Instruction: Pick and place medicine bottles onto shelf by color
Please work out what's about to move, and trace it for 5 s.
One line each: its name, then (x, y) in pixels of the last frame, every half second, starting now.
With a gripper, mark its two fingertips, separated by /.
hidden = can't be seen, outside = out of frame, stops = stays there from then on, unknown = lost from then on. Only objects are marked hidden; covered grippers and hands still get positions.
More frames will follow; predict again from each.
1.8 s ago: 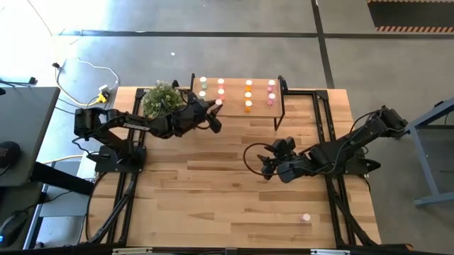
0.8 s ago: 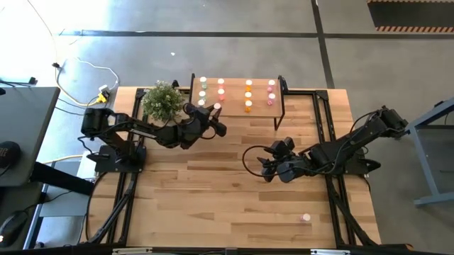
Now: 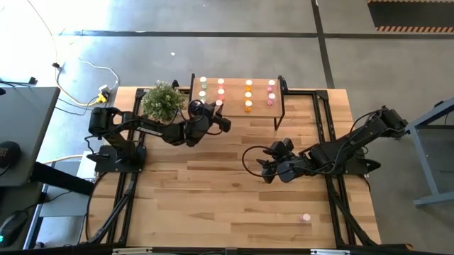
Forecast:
robot's left gripper: (218, 101)/(222, 104) (219, 101)/(223, 103) (219, 101)/(223, 103) (218, 101)/(224, 104) (218, 99)/(225, 103) (218, 96)/(225, 100) (218, 94)/(226, 98) (220, 88)/(228, 93) (220, 107)/(225, 116) (217, 141)/(219, 151) (216, 158)/(216, 168)
robot's right gripper: (257, 160)/(263, 152) (257, 160)/(263, 152) (257, 160)/(263, 152) (257, 160)/(263, 153) (257, 160)/(263, 153) (257, 160)/(263, 153) (257, 160)/(262, 153) (257, 160)/(263, 153) (263, 166)/(269, 159) (279, 182)/(285, 176) (299, 202)/(305, 195)

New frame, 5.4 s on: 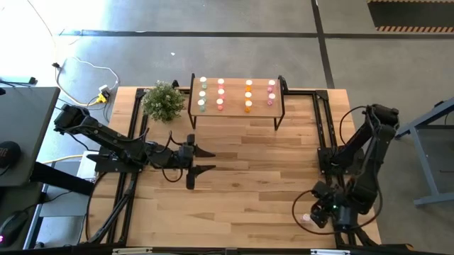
pink bottle with white cap: (305, 218) (305, 218) (305, 218) (305, 218) (305, 218) (305, 218) (305, 219) (302, 209) (292, 183) (283, 158) (278, 133)
robot's left gripper: (216, 156)/(216, 166) (216, 156)/(216, 166) (216, 156)/(217, 165) (216, 156)/(217, 165) (216, 156)/(217, 165) (216, 156)/(217, 165) (216, 156)/(216, 165) (216, 156)/(216, 165) (216, 156)/(216, 165) (216, 155)/(216, 165) (217, 143)/(219, 152)
robot's right gripper: (311, 212)/(317, 205) (312, 222)/(316, 214) (314, 225)/(317, 217) (308, 225)/(313, 216) (303, 224)/(308, 214) (301, 221)/(306, 213) (303, 219)/(305, 215) (299, 218)/(301, 214) (288, 193)/(291, 189) (280, 160)/(282, 156) (272, 133)/(274, 129)

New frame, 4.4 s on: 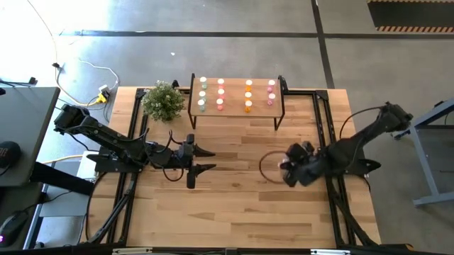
pink bottle with white cap: (284, 163) (279, 138) (274, 113) hidden hidden hidden hidden (271, 108) stops
robot's left gripper: (216, 155)/(216, 165) (217, 147)/(218, 156) (219, 132)/(221, 141) stops
robot's right gripper: (281, 167)/(284, 163) (273, 137)/(276, 134) (272, 112)/(275, 108) (271, 109)/(274, 105) (268, 109)/(271, 106) (269, 104)/(272, 101) (269, 104)/(272, 101) (268, 109)/(271, 106) (268, 109)/(271, 106) (268, 109)/(273, 104) (268, 108)/(273, 103)

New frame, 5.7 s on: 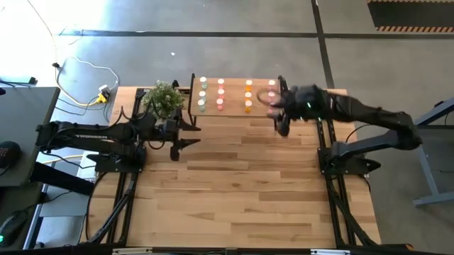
robot's left gripper: (202, 129)/(202, 139) (193, 138)/(192, 147) (186, 138)/(185, 147) (181, 139)/(181, 148) (182, 139)/(182, 148) (182, 135)/(183, 143) stops
robot's right gripper: (267, 112)/(270, 105) (273, 146)/(273, 138) (280, 146)/(281, 138) (286, 148)/(286, 140) stops

